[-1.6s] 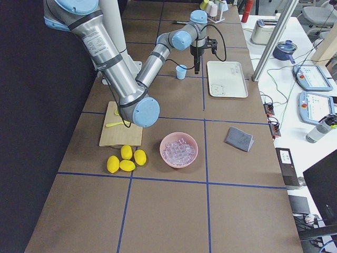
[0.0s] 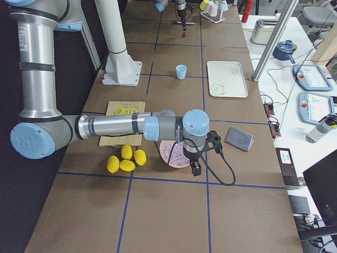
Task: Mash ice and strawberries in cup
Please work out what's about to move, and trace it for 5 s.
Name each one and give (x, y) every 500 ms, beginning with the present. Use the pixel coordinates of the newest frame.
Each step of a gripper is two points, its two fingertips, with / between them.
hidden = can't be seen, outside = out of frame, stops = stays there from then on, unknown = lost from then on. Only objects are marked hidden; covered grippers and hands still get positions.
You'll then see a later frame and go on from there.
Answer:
red strawberry: (184, 35) (184, 35) (184, 35) (184, 35) (184, 34) (183, 33) (183, 32) (184, 33) (182, 43) (180, 52) (181, 60)
robot's left gripper: (185, 24)/(185, 30) (185, 30)/(186, 35) (185, 31)/(186, 37) (185, 32)/(186, 37) (185, 32)/(186, 37) (185, 34)/(186, 37) (184, 33)/(184, 35) (186, 31)/(186, 33) (182, 41)/(184, 42) (179, 55)/(180, 57) (180, 63)/(182, 64)
robot's right gripper: (190, 152)/(195, 170) (186, 156)/(192, 174) (186, 156)/(192, 174) (187, 155)/(192, 174) (187, 155)/(192, 174) (187, 155)/(193, 173) (188, 155)/(193, 173) (185, 159)/(190, 178) (184, 165)/(189, 184) (187, 163)/(190, 183) (187, 163)/(190, 182)

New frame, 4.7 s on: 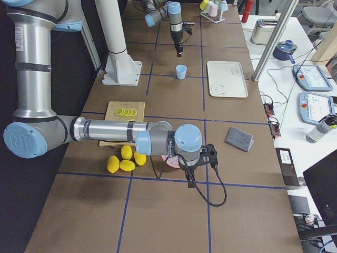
red strawberry: (179, 55) (181, 62) hidden hidden hidden hidden hidden hidden hidden hidden hidden
robot's left gripper: (179, 58)/(180, 60) (181, 64)/(182, 66) (182, 65)/(183, 67) (181, 62)/(185, 66) (185, 54)/(189, 59) (190, 35)/(191, 40) (190, 17)/(189, 22) (187, 10)/(185, 15) (188, 15)/(187, 20) (190, 17)/(190, 22) (190, 19)/(191, 24)

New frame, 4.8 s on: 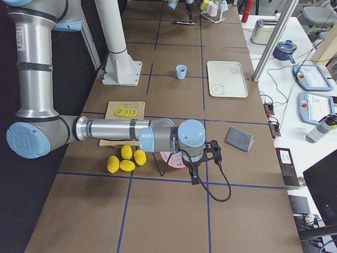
metal muddler with black tip: (184, 23) (184, 23) (184, 23) (185, 22) (186, 21) (187, 21) (192, 18) (197, 16) (197, 19) (192, 26) (187, 33)
robot's left gripper: (190, 18)/(191, 23) (189, 20)/(190, 25) (189, 21)/(189, 25) (188, 21)/(188, 25) (189, 22)/(189, 25) (190, 23)/(190, 24) (197, 18)/(196, 19) (205, 13)/(204, 15) (205, 13)/(204, 14) (198, 18)/(196, 19) (191, 28)/(189, 29)

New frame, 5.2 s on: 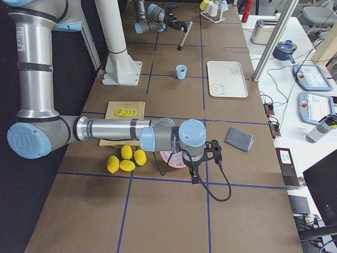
metal muddler with black tip: (185, 36) (185, 41) (185, 46) (185, 51) (186, 54) (186, 56) (186, 58) (186, 60) (188, 56) (190, 52) (201, 42)
robot's left gripper: (189, 31)/(187, 31) (187, 35)/(184, 36) (188, 41)/(185, 42) (190, 45)/(188, 46) (190, 48)/(188, 49) (191, 51)/(189, 52) (191, 54)/(189, 55) (191, 55)/(189, 56) (191, 54)/(189, 56) (194, 46)/(192, 48) (202, 35)/(200, 35)
robot's right gripper: (191, 159)/(194, 179) (190, 160)/(194, 179) (190, 161)/(193, 180) (189, 162)/(192, 182) (189, 164)/(192, 183) (189, 164)/(192, 183) (189, 164)/(191, 184) stops

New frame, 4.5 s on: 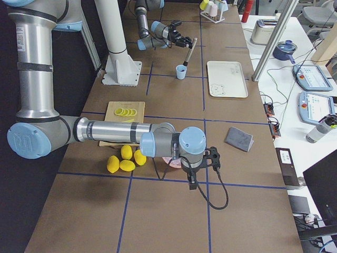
metal muddler with black tip: (190, 52) (201, 41) (207, 33) (203, 29) (198, 25) (192, 22) (189, 21) (187, 20) (185, 20) (185, 22) (185, 23)
robot's left gripper: (195, 46)/(192, 47) (203, 34)/(201, 35) (215, 30)/(214, 30) (211, 31)/(211, 31) (204, 24)/(205, 23) (198, 21)/(198, 22) (193, 21)/(193, 22) (190, 20)/(190, 21) (190, 19)/(190, 21) stops
robot's right gripper: (189, 165)/(191, 184) (189, 166)/(191, 186) (194, 162)/(197, 181) (194, 160)/(197, 179) (195, 160)/(198, 179) (195, 159)/(198, 178) stops

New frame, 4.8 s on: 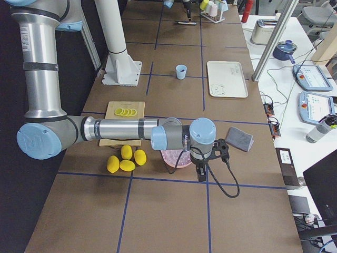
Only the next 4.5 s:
robot's left gripper: (190, 19)/(190, 21) (190, 15)/(190, 21) (190, 14)/(189, 20) (191, 5)/(189, 10) outside/(187, 3) outside stops

